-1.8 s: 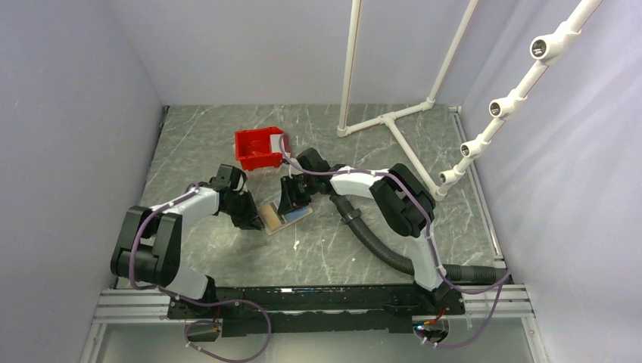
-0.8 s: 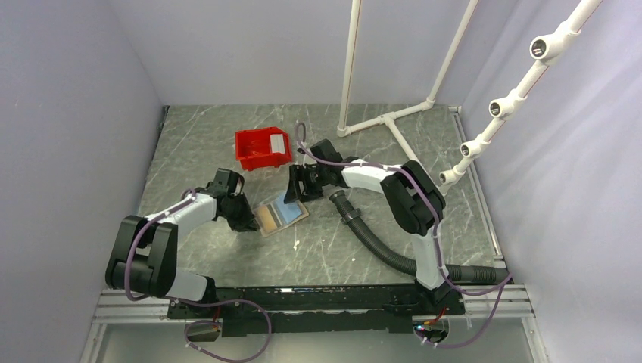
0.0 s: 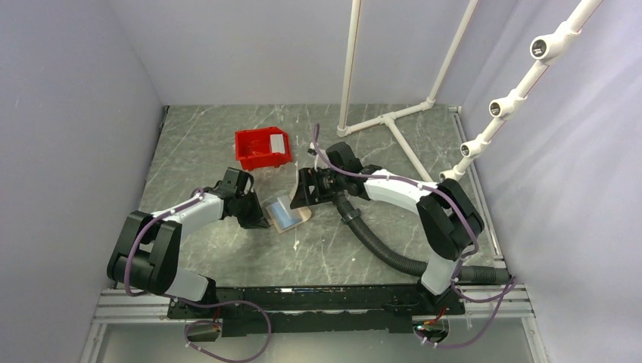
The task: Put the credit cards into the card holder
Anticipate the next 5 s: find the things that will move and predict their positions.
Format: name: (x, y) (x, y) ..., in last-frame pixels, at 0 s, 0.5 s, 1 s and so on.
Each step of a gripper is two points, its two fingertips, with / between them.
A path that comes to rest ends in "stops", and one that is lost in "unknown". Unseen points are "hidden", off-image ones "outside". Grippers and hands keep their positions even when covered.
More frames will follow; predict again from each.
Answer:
robot's left gripper: (268, 225)/(268, 225) (267, 226)/(270, 224) (256, 224)/(266, 218) (262, 222)/(272, 216) (264, 219)/(270, 215) (266, 218)/(275, 213) (268, 216)/(274, 212) (272, 215)/(272, 215) (271, 215)/(271, 215) (273, 213)/(273, 213) (276, 213)/(276, 213)
robot's right gripper: (291, 207)/(305, 204) (274, 218)/(285, 215) (281, 211)/(289, 211) (283, 212)/(284, 212) (282, 221)/(282, 221) (282, 221)/(282, 220) (282, 220)/(282, 220) (282, 220)/(282, 220) (284, 204)/(285, 204) (281, 214)/(281, 214) (281, 214)/(281, 214)

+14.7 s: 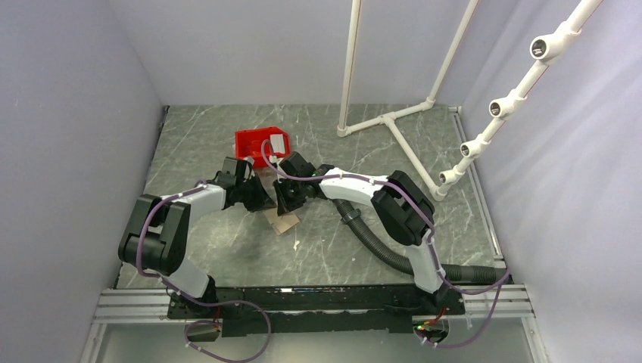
robot's left gripper: (275, 205)/(275, 205) (275, 205)/(275, 205) (275, 205)/(275, 205) (274, 204)/(274, 204) (266, 206)/(271, 202) (267, 215)/(267, 215) (271, 219)/(271, 219) (270, 214)/(270, 214) (271, 213)/(274, 211) (275, 222)/(282, 218) (277, 225)/(280, 222)
robot's right gripper: (280, 214)/(280, 214) (279, 213)/(280, 213) (280, 214)/(280, 214) (279, 215)/(279, 215) (281, 214)/(281, 214) (281, 215)/(281, 215) (281, 212)/(281, 212) (288, 210)/(299, 206) (299, 217)/(306, 216) (297, 203)/(305, 203) (285, 206)/(289, 207)

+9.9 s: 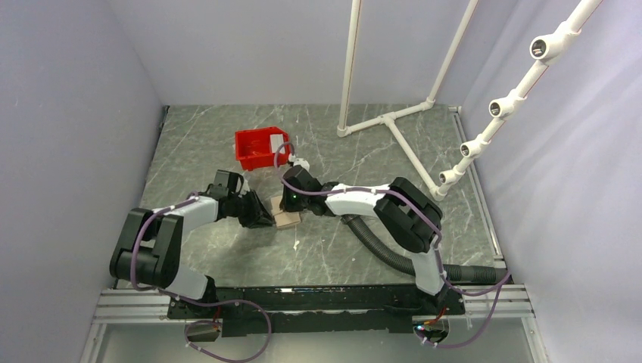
robot's left gripper: (271, 223)/(274, 221) (272, 207)/(273, 206) (276, 202)/(276, 202) (279, 202)/(279, 202) (280, 203)/(280, 203) (283, 203)/(283, 203) (287, 203)/(287, 203) (289, 207)/(289, 207) stops
robot's right gripper: (287, 211)/(287, 211) (285, 207)/(285, 207) (285, 206)/(285, 206) (287, 205)/(287, 205) (287, 205)/(288, 205) (290, 204)/(290, 204) (294, 201)/(294, 201) (291, 201)/(295, 200) stops

